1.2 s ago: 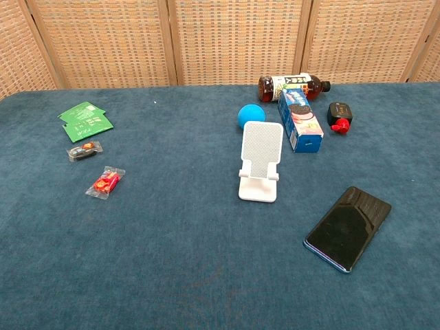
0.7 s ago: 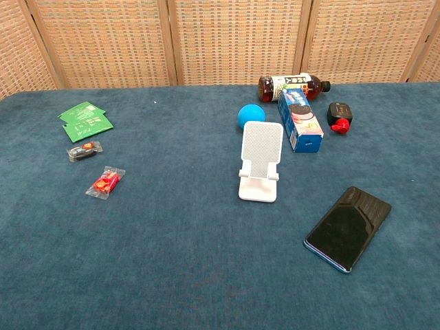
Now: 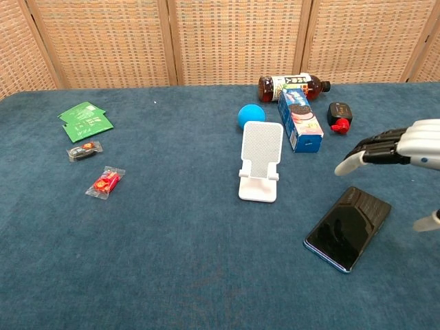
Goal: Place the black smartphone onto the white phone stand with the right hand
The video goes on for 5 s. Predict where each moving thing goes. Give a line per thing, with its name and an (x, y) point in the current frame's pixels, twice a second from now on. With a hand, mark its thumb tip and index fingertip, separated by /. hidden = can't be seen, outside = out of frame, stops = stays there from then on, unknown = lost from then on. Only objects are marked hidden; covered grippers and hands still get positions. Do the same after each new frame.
black smartphone: (349, 228) (349, 228) (352, 229) (356, 205) (345, 133) (311, 89) (271, 107) (267, 122) (267, 130) stops
right robot hand: (415, 226)/(337, 172) (384, 245)/(309, 202) (378, 253)/(312, 220) (377, 232)/(318, 206) (365, 163)/(306, 143) (330, 120)/(272, 111) (290, 138)/(232, 137) (287, 151)/(230, 153) (289, 158)/(230, 160) (283, 139)/(208, 137) (371, 89)/(292, 39)

